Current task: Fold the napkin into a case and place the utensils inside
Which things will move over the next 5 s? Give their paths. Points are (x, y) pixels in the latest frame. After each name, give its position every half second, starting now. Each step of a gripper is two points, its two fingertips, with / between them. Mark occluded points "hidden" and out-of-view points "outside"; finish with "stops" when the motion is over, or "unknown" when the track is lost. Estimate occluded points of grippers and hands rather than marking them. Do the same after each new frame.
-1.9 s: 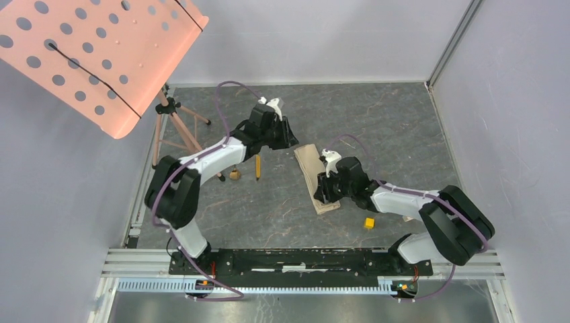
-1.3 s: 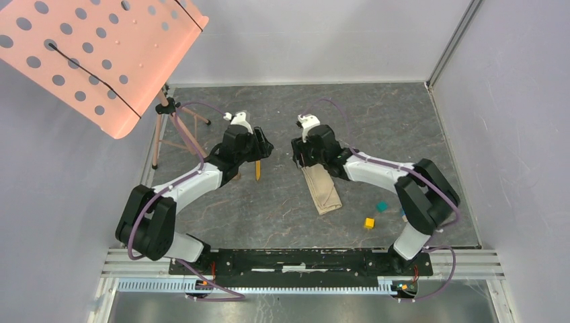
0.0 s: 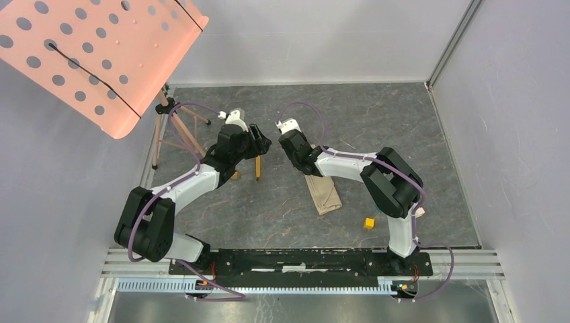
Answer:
beige cloth napkin: (318, 178) (318, 178) (319, 179) (321, 182) (322, 183) (322, 183) (322, 183) (322, 183) (323, 185) stops
robot's left gripper: (257, 144)/(269, 141) (257, 145)/(269, 142) (269, 152)/(281, 150) (296, 154)/(305, 154) (303, 155)/(309, 156) (303, 156)/(308, 157) (305, 157)/(309, 158) (304, 159)/(309, 160) (305, 159)/(305, 159) stops
robot's right gripper: (297, 155)/(304, 151) (299, 156)/(303, 154) (302, 154)/(302, 154) (311, 154)/(311, 154) (313, 151)/(313, 151) (313, 150)/(313, 150) (313, 150)/(313, 150) (313, 150)/(313, 150) (313, 151)/(313, 151) (311, 161)/(311, 161) (311, 168)/(311, 168)

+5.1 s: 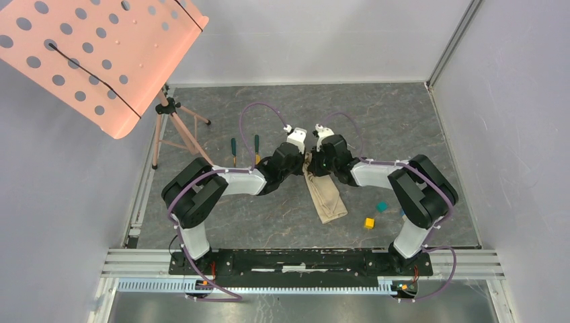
beige cloth napkin: (323, 189) (319, 186) (319, 186) (316, 184) (316, 184) (316, 185) (316, 185) (314, 183) stops
robot's left gripper: (304, 159)/(304, 159) (301, 157)/(301, 157) (298, 157)/(298, 157) (298, 157)/(298, 157) (294, 156)/(294, 156) (294, 156)/(294, 156) (289, 155)/(295, 155) (272, 162)/(281, 158) (284, 164)/(285, 163) (281, 167)/(284, 166) (283, 169)/(285, 168)
robot's right gripper: (309, 168)/(309, 168) (300, 163)/(302, 163) (303, 163)/(308, 162) (297, 162)/(297, 162) (298, 160)/(302, 159) (295, 156)/(296, 156) (292, 159)/(293, 159) (298, 155)/(299, 155) (292, 165)/(292, 165) (292, 164)/(294, 163) (292, 168)/(292, 168)

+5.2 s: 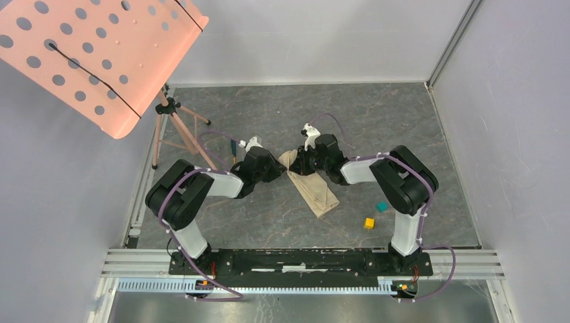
robot's left gripper: (283, 169)/(286, 168) (283, 165)/(286, 164) (292, 160)/(293, 160) (291, 161)/(291, 161) (291, 161)/(291, 161) (291, 161)/(291, 161) (282, 150)/(287, 148) (278, 167)/(281, 164) (280, 166)/(282, 165) (281, 164)/(283, 163) (287, 163)/(289, 161)
robot's right gripper: (290, 168)/(291, 168) (297, 171)/(301, 169) (296, 180)/(303, 175) (298, 178)/(302, 175) (301, 178)/(302, 178) (298, 184)/(301, 181) (296, 168)/(301, 165) (292, 167)/(292, 167) (287, 170)/(288, 169) (292, 169)/(293, 169) (295, 176)/(295, 176)

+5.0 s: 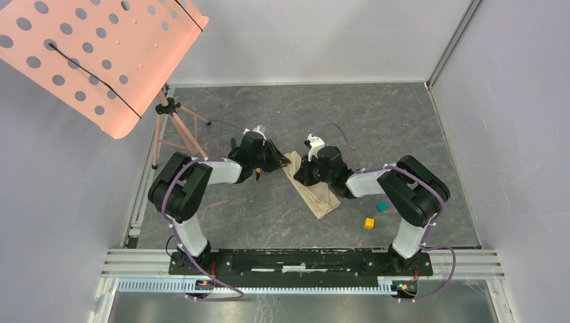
robot's left gripper: (287, 163)/(289, 161) (285, 164)/(287, 163) (282, 158)/(285, 156) (278, 159)/(283, 156) (274, 164)/(279, 161) (279, 165)/(279, 164) (277, 166)/(279, 165) (276, 161)/(279, 159) (285, 164)/(285, 164) stops
robot's right gripper: (295, 176)/(295, 176) (299, 183)/(300, 183) (294, 159)/(296, 158) (292, 161)/(293, 161) (290, 165)/(294, 163) (287, 165)/(288, 165) (284, 168)/(284, 168) (283, 169)/(284, 168) (285, 170)/(286, 170) (286, 186)/(292, 179) (288, 191)/(296, 181)

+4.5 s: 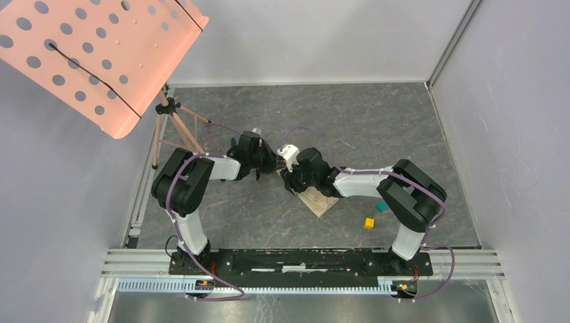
beige cloth napkin: (306, 184) (304, 184) (304, 184) (290, 197) (292, 199) (308, 191) (312, 189) (311, 189) (311, 190) (315, 189) (311, 194)
robot's left gripper: (285, 164)/(285, 164) (285, 163)/(285, 163) (284, 163)/(284, 163) (253, 137)/(262, 133) (253, 155)/(262, 151) (275, 164)/(283, 161) (298, 159)/(303, 157) (296, 154)/(302, 152) (292, 156)/(300, 154) (285, 165)/(293, 163) (274, 151)/(285, 149)
robot's right gripper: (285, 187)/(292, 179) (289, 191)/(297, 180) (297, 184)/(297, 184) (284, 194)/(284, 194) (289, 192)/(289, 192) (312, 173)/(317, 176) (318, 191)/(322, 189) (327, 207)/(330, 205) (326, 212)/(332, 209) (331, 206)/(341, 200) (310, 180)/(320, 175)

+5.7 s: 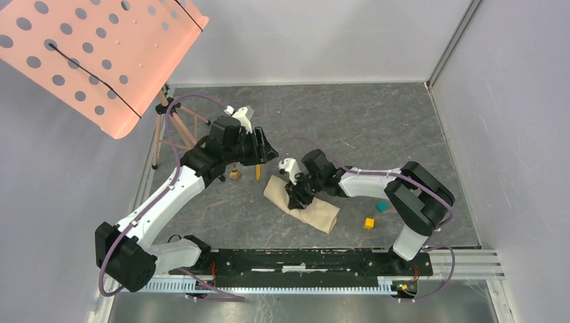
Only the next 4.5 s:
robot's left gripper: (266, 156)/(278, 155) (268, 164)/(278, 162) (277, 188)/(280, 186) (272, 185)/(276, 183) (276, 185)/(283, 182) (274, 192)/(282, 188) (248, 151)/(266, 148) (250, 142)/(261, 141) (256, 143)/(256, 143) (254, 133)/(254, 133)
robot's right gripper: (289, 207)/(291, 200) (292, 208)/(299, 197) (311, 215)/(314, 211) (319, 210)/(324, 206) (325, 207)/(330, 203) (330, 212)/(336, 208) (321, 199)/(333, 190) (323, 201)/(335, 191) (324, 203)/(337, 191) (310, 201)/(323, 189)

